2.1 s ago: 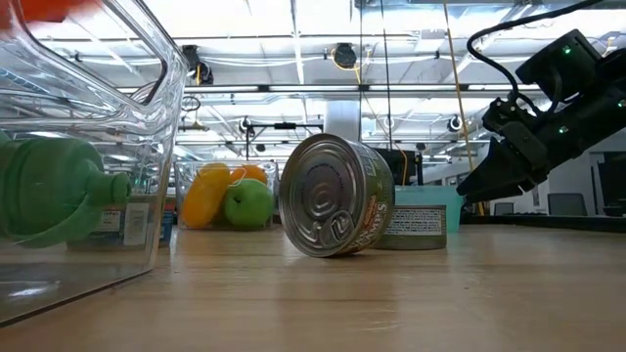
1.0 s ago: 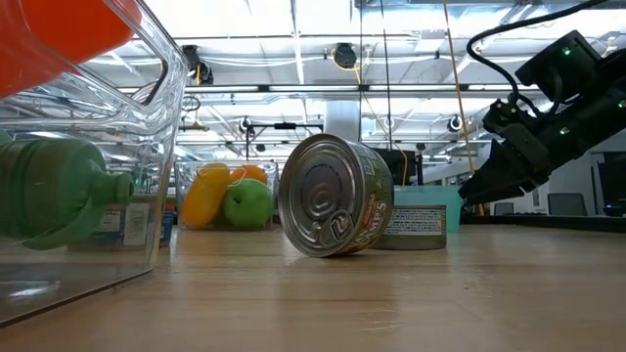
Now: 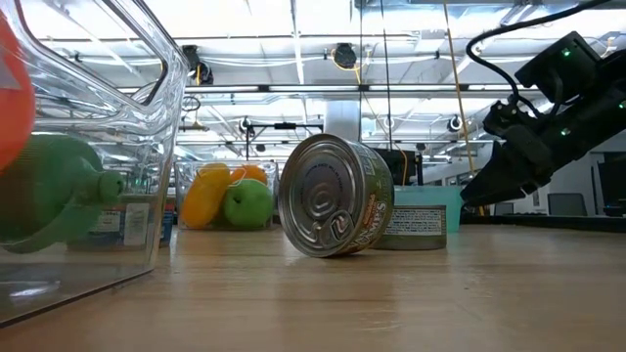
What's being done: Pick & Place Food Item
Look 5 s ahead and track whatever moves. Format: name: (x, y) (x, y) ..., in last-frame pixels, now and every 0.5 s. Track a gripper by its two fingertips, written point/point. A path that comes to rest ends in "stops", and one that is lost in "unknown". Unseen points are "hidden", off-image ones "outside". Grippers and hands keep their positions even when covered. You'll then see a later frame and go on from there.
green pull-tab can: (336, 196) (336, 196) (336, 196) (336, 196) (336, 196) (335, 196) (337, 144) (338, 90) (341, 48) (357, 94) (370, 145)
robot's left gripper: outside outside (220, 15)/outside (216, 36)/outside (216, 39)/outside (217, 30)/outside stops
robot's right gripper: (462, 195)/(469, 204) (488, 100)/(453, 148) outside/(420, 54) (322, 82)/(340, 122) (322, 146)/(347, 167) (328, 168)/(354, 184) (342, 181)/(353, 189) (341, 137)/(345, 146) (347, 14)/(348, 35) (356, 66)/(363, 74) (368, 141)/(376, 149)

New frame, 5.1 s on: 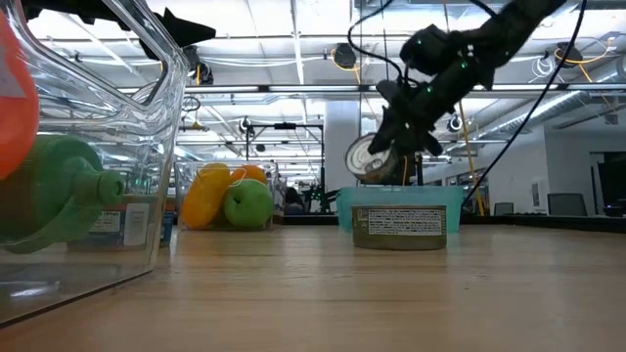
orange bottle: (9, 104) (9, 105) (10, 107) (10, 109) (11, 112) (11, 116) stops
green pull-tab can: (373, 158) (368, 169) (366, 178) (371, 180) (372, 181) (373, 181) (378, 180) (383, 179) stops
robot's right gripper: (370, 149)/(378, 157) (372, 168)/(380, 175) (365, 179)/(374, 187) (363, 177)/(375, 186) (361, 172)/(371, 186) (361, 164)/(370, 178) (368, 129)/(376, 135) (350, 160)/(361, 163) (377, 153)/(387, 158) (384, 151)/(386, 151) (388, 159)/(383, 150)

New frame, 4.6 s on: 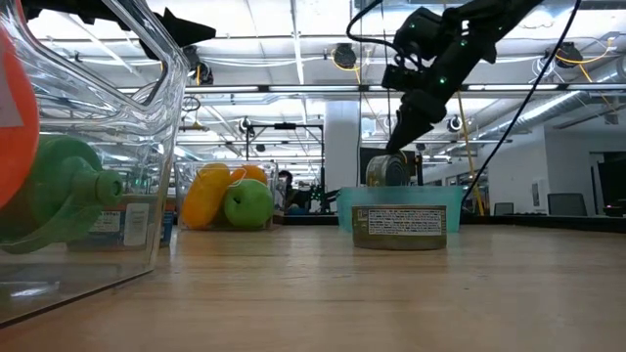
green pull-tab can: (387, 179) (384, 181) (381, 182) (382, 180) (383, 181) (381, 190) stops
blue and red can: (138, 224) (138, 224) (138, 224) (138, 224) (138, 224) (138, 224) (138, 224) (138, 224) (138, 224) (138, 224) (192, 221)
robot's left gripper: (217, 31)/outside (217, 31)/outside (217, 31)/outside (217, 31)/outside (217, 31)/outside (217, 31)/outside (217, 31)/outside (217, 31)/outside (216, 33)/outside (80, 186)/(91, 149) (94, 246)/(112, 235)
robot's right gripper: (388, 152)/(387, 150) (386, 164)/(382, 154) (382, 175)/(382, 166) (383, 176)/(381, 173) (387, 183)/(383, 175) (389, 197)/(386, 181) (387, 175)/(389, 163) (425, 91)/(411, 118) (448, 57)/(416, 90) (450, 70)/(418, 101) (449, 70)/(418, 101)

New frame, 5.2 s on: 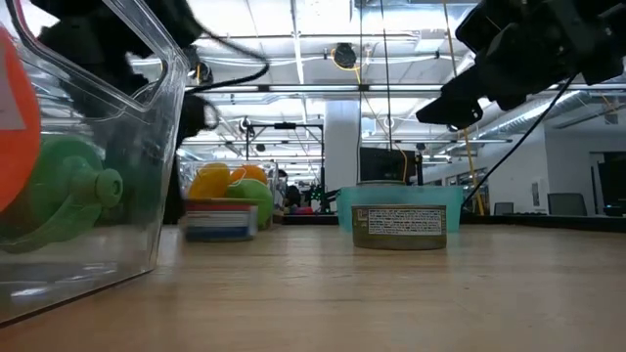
blue and red can: (219, 220) (266, 218) (276, 218) (303, 219) (319, 219) (315, 220) (313, 216) (314, 209) (315, 203) (323, 181) (333, 155)
robot's left gripper: (157, 232)/(180, 218) (270, 240)/(290, 211) (287, 190)/(308, 170) (283, 215)/(302, 210) (320, 182)/(335, 150) (258, 213)/(280, 203) (291, 239)/(317, 235) (308, 231)/(333, 220) (316, 223)/(339, 213) (320, 217)/(342, 209) (330, 203)/(353, 192)
robot's right gripper: (442, 88)/(417, 113) (449, 106)/(426, 131) (447, 148)/(431, 162) (434, 145)/(421, 160) (415, 179)/(408, 187) (368, 205)/(364, 208) (343, 215)/(340, 220) (334, 174)/(327, 187) (327, 155)/(317, 174) (328, 157)/(318, 176) (337, 138)/(327, 157)

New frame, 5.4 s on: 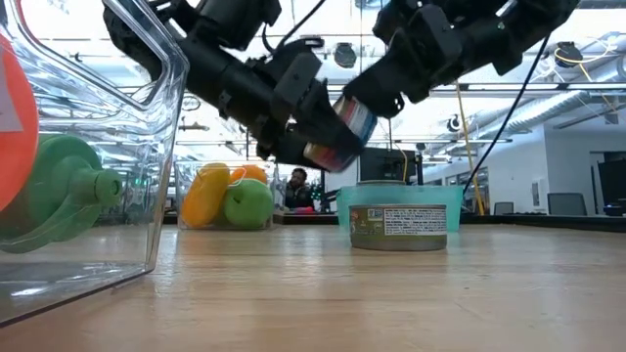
blue and red can: (340, 134) (340, 113) (345, 90) (369, 118) (385, 164) stops
robot's left gripper: (343, 160)/(365, 143) (340, 118)/(359, 109) (343, 108)/(359, 102) (355, 125)/(373, 115) (368, 161)/(382, 156) (368, 141)/(379, 137) (358, 118)/(370, 111) (358, 118)/(369, 111) (360, 101)/(366, 87) (319, 52)/(318, 32) (314, 207)/(322, 193)
robot's right gripper: (346, 94)/(337, 114) (341, 84)/(336, 100) (344, 91)/(351, 100) (363, 119)/(376, 124) (385, 161)/(398, 165) (382, 161)/(394, 168) (380, 157)/(391, 164) (378, 146)/(388, 153) (390, 98)/(393, 109) (433, 60)/(413, 82) (480, 179)/(450, 184)

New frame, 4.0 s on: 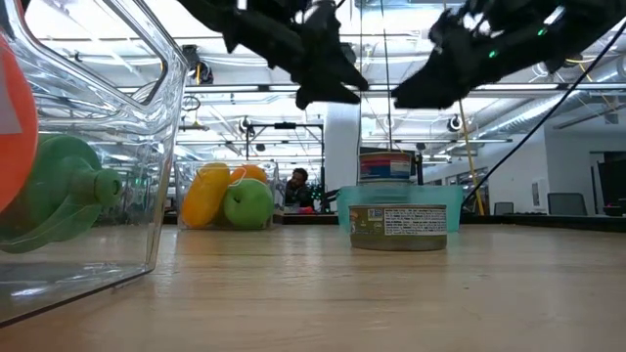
olive can with white label: (398, 227) (398, 227) (398, 227) (398, 227) (390, 226) (380, 187) (374, 169) (386, 177) (405, 192) (402, 168) (399, 144)
robot's left gripper: (360, 101)/(366, 87) (319, 52)/(318, 32) (314, 207)/(322, 193) (340, 234)/(358, 227) (354, 226)/(371, 219) (357, 221)/(373, 216) (371, 207)/(388, 201) (379, 180)/(399, 172) (383, 178)/(403, 168) (386, 106)/(404, 87) (328, 34)/(336, 7)
robot's right gripper: (390, 98)/(393, 109) (433, 60)/(413, 82) (480, 179)/(450, 184) (475, 248)/(450, 241) (427, 237)/(408, 232) (405, 161)/(390, 170) (381, 136)/(372, 151) (416, 189)/(406, 205) (409, 195)/(404, 205) (417, 197)/(411, 202) (397, 61)/(395, 74)

